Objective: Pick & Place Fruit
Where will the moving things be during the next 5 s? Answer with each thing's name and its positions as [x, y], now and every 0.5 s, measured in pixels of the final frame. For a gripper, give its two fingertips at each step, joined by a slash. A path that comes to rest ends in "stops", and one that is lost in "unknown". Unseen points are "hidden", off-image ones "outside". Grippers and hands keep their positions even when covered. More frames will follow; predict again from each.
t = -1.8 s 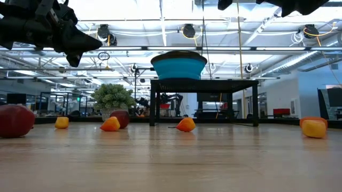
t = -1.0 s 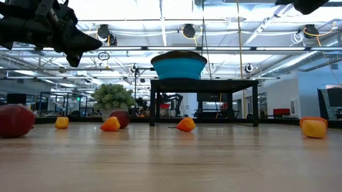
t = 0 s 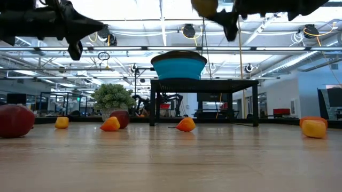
yellow-brown oval fruit: [205, 4] [211, 22] [217, 35] [222, 37] [228, 28] [232, 26] [232, 27] [232, 27] [230, 25] [227, 22] [224, 23]
robot's left gripper: [104, 25]/[103, 24] [119, 3]/[118, 1] outside outside outside outside [208, 9]/outside [208, 33]/outside [214, 37]/[234, 3] [215, 37]/[234, 3] [217, 34]/[232, 8]
robot's right gripper: outside/[200, 15] [213, 35]/[211, 45] [219, 44]/[215, 48] [224, 46]/[220, 47] [232, 37]/[225, 39] [234, 37]/[227, 39] [235, 38]/[227, 39] [234, 36]/[227, 38] [235, 38]/[228, 40] [230, 32]/[224, 36] [226, 28]/[221, 34]

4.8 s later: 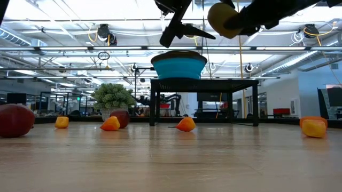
yellow-brown oval fruit: [225, 20] [223, 27] [221, 34] [215, 30] [209, 23] [202, 17] [195, 18] [187, 27] [185, 35] [185, 44] [185, 51]
robot's left gripper: [216, 35]/[232, 6] [220, 31]/[231, 11] [218, 37]/[229, 19] [210, 49]/[223, 32] [203, 36]/[214, 19] [201, 17]/[209, 3] [194, 16]/[200, 5] [184, 27]/[191, 21] [182, 29]/[188, 25] [182, 33]/[188, 29] [183, 49]/[189, 46]
robot's right gripper: [226, 28]/[221, 33] [226, 29]/[221, 34] [231, 37]/[225, 43] [259, 57]/[249, 66] [267, 29]/[263, 32] outside outside outside [299, 1]/[298, 1] stops

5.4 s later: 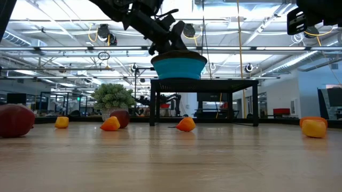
robot's left gripper: [182, 55]/[188, 52] [180, 59]/[186, 56] [180, 59]/[187, 55] [180, 50]/[189, 46] [182, 34]/[190, 30] [195, 14]/[196, 14] [195, 14]/[196, 14] [175, 42]/[176, 41] [124, 51]/[124, 51] [96, 45]/[96, 45] [66, 60]/[66, 60]
robot's right gripper: [299, 3]/[298, 3] [299, 3]/[298, 4] [299, 3]/[298, 4] [299, 3]/[298, 4] [299, 5]/[299, 5] [300, 8]/[300, 8] [301, 14]/[301, 14] [307, 9]/[307, 9] [309, 6]/[309, 6] stops

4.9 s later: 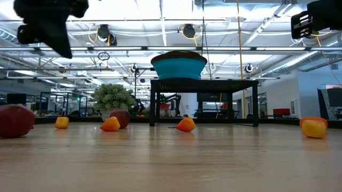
dark red apple: [14, 121] [14, 121] [14, 121] [14, 121] [14, 121] [14, 121] [12, 121] [11, 121] [43, 94] [70, 68] [78, 63]
robot's left gripper: [71, 58]/[71, 58] [46, 74]/[46, 74] [27, 77]/[30, 75] [11, 93]/[32, 82] [6, 109]/[37, 94] [5, 128]/[37, 119] outside/[21, 133] [6, 135]/[26, 132] [48, 111]/[60, 104] [82, 71]/[89, 62] [86, 72]/[91, 61]
robot's right gripper: [310, 8]/[310, 8] [310, 8]/[310, 8] [309, 9]/[309, 9] [309, 8]/[309, 8] [309, 8]/[309, 8] [309, 8]/[309, 8] [309, 8]/[309, 8] [309, 8]/[309, 8] [309, 8]/[309, 8] [303, 11]/[303, 11] [303, 11]/[303, 11]

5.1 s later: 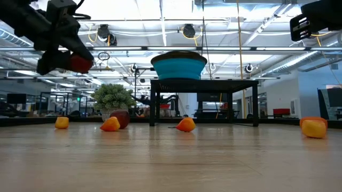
dark red apple: [80, 62] [99, 35] hidden hidden hidden hidden hidden [105, 27] [128, 31] [147, 36] [164, 42]
robot's left gripper: [89, 70]/[93, 59] [110, 39]/[108, 24] outside outside outside outside [101, 8]/outside [112, 35]/[111, 22] [132, 37]/[136, 27] [155, 34]/[160, 26] [176, 38]/[181, 31]

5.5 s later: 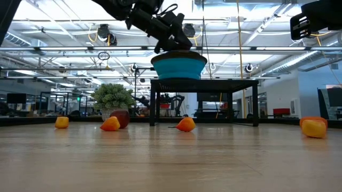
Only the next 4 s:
robot's left gripper: [187, 50]/[192, 44] [191, 52]/[197, 49] [191, 54]/[196, 51] [189, 57]/[194, 54] [188, 57]/[195, 54] [179, 29]/[185, 22] [167, 22]/[174, 7] [140, 37]/[154, 23] [125, 65]/[142, 59]

